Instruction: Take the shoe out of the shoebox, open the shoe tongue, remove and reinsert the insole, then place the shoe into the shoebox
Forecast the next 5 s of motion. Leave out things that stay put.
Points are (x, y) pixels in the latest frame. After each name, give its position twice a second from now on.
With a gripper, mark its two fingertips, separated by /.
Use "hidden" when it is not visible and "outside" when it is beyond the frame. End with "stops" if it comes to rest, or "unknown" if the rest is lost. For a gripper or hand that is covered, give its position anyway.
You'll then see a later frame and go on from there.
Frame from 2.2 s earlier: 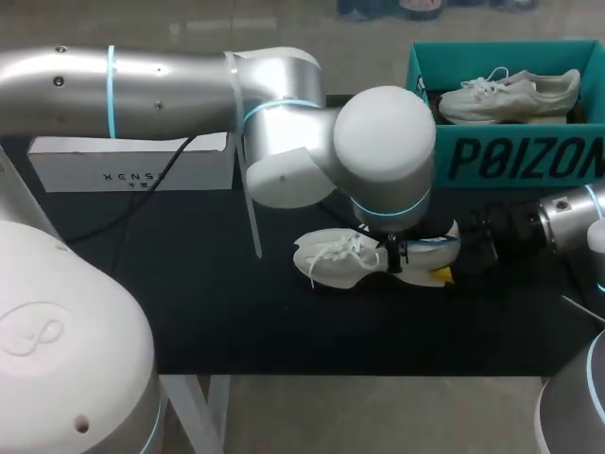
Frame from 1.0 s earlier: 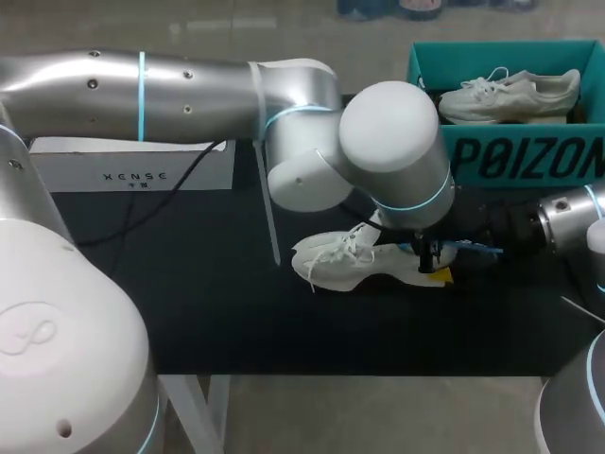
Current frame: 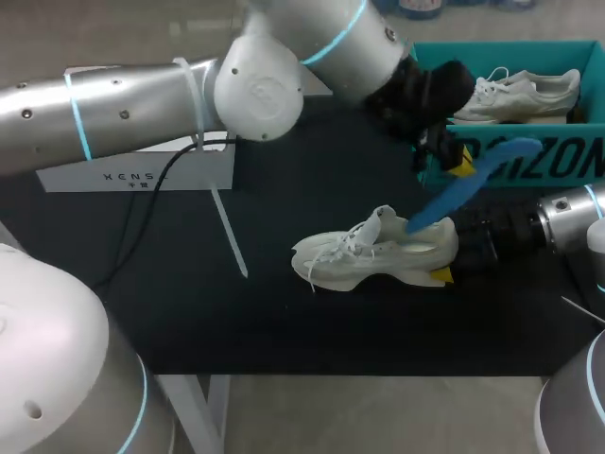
blue and black insole: (470, 184) (419, 156) (383, 132) (365, 122) (357, 120) stops
robot's left gripper: (470, 174)/(470, 174) (416, 141)/(416, 141) (370, 116)/(370, 117) (340, 109)/(340, 109) stops
robot's right gripper: (431, 275)/(424, 244) (431, 275)/(424, 244) (431, 275)/(424, 244) (431, 275)/(424, 244) (431, 278)/(423, 242) (451, 275)/(445, 238) (485, 261)/(478, 222) (497, 252)/(489, 210) (497, 239)/(487, 197) (493, 229)/(481, 188) (489, 227)/(478, 187)

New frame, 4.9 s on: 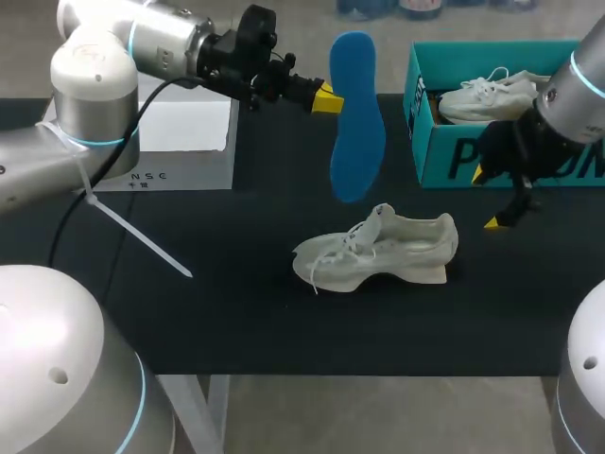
white sneaker: (375, 253) (375, 253) (375, 253) (375, 253) (375, 253) (375, 253) (375, 253) (385, 248) (401, 239) (413, 234) (409, 228)
blue and black insole: (357, 119) (372, 113) stops
robot's left gripper: (341, 105)/(341, 105) (353, 96)/(353, 96) stops
robot's right gripper: (490, 227)/(478, 187) (489, 227)/(478, 187) (490, 227)/(478, 187) (459, 222)/(454, 183) (430, 227)/(428, 190) (422, 239)/(420, 202) (416, 240)/(414, 217) (412, 232)/(412, 230) (430, 212)/(430, 210) (451, 205)/(451, 203) (450, 203)/(450, 201)

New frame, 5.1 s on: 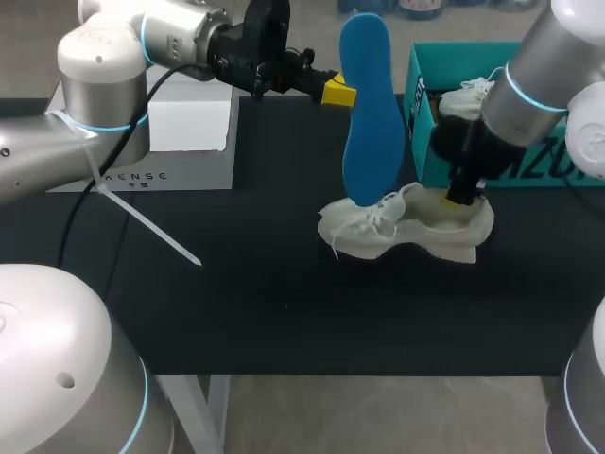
white sneaker: (407, 226) (419, 226) (427, 219) (428, 232) (421, 253) (413, 270) stops
robot's right gripper: (447, 205)/(448, 203) (460, 219)/(462, 218) (463, 223)/(465, 223) (457, 252)/(460, 252) (449, 275)/(451, 275) (438, 287)/(444, 288) (437, 254)/(477, 263) (443, 243)/(490, 256) (443, 244)/(489, 259) (468, 217)/(502, 243) (480, 195)/(497, 232)

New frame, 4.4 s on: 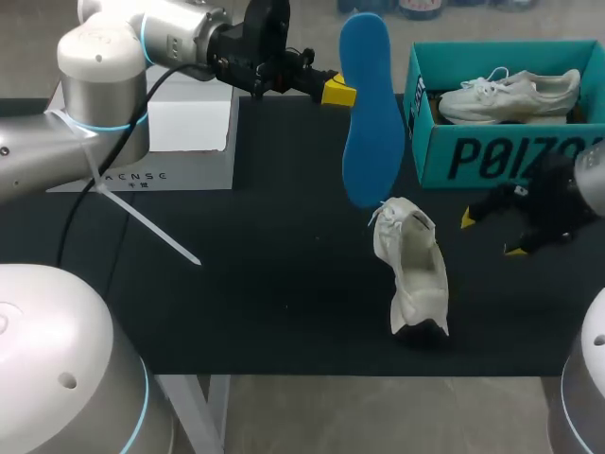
blue and black insole: (373, 113) (373, 113) (373, 113) (373, 113) (373, 113) (373, 113) (373, 113) (373, 113) (371, 122) (357, 165) (354, 205)
robot's left gripper: (354, 97)/(353, 97) (354, 97)/(353, 97) (354, 97)/(353, 97) (354, 97)/(353, 97) (354, 97)/(353, 97) (354, 97)/(353, 97) (354, 97)/(353, 97) (354, 97)/(353, 97) (354, 97)/(353, 97) (338, 126)/(337, 127) (328, 199)/(327, 200)
robot's right gripper: (464, 224)/(502, 248) (482, 199)/(501, 235) (463, 180)/(476, 222) (424, 174)/(433, 219) (395, 172)/(400, 217) (397, 164)/(401, 210) stops

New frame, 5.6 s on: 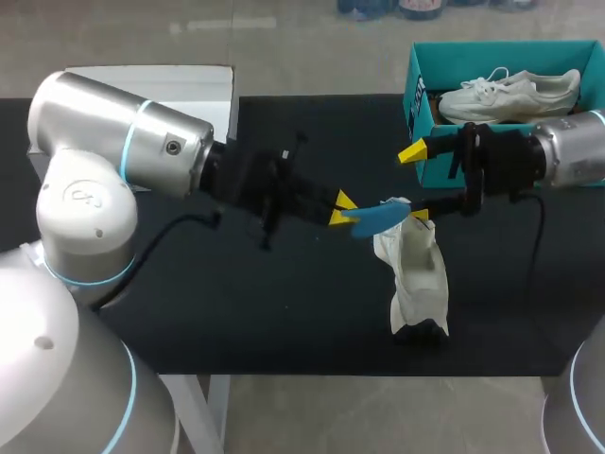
blue and black insole: (378, 218) (387, 219) (386, 213) (397, 208) (406, 205) (403, 203) stops
robot's left gripper: (358, 217)/(358, 217) (368, 223)/(368, 224) (365, 216)/(365, 217) (381, 207)/(381, 208) (389, 202)/(389, 203) (388, 202)/(388, 203) (388, 207)/(385, 213) (374, 186)/(356, 232) (350, 173)/(324, 225) (353, 161)/(323, 209) (349, 156)/(317, 200)
robot's right gripper: (400, 161)/(403, 207) (400, 161)/(403, 207) (400, 161)/(403, 207) (400, 161)/(403, 207) (400, 165)/(403, 204) (401, 182)/(402, 188) stops

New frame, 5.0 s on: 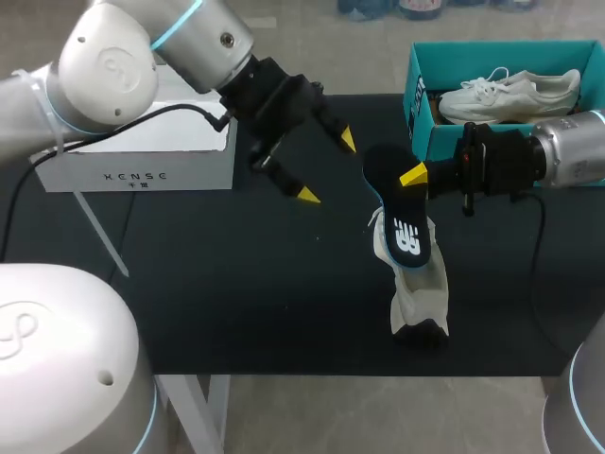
blue and black insole: (400, 204) (400, 204) (400, 204) (400, 204) (400, 204) (398, 205) (391, 209) (384, 213) (389, 211) (394, 210) (394, 210)
robot's left gripper: (349, 156)/(317, 200) (359, 139)/(323, 178) (377, 139)/(336, 169) (377, 137)/(331, 161) (378, 137)/(332, 161) (387, 111)/(335, 133) (400, 98)/(347, 119) (400, 98)/(348, 119) (400, 98)/(347, 119) (405, 97)/(351, 120) (373, 124)/(324, 156)
robot's right gripper: (401, 184)/(402, 186) (401, 184)/(402, 186) (401, 184)/(401, 186) (401, 184)/(401, 186) (401, 184)/(401, 186) (401, 184)/(401, 186) (401, 184)/(401, 186) (386, 191)/(386, 193) (397, 188)/(398, 191) stops

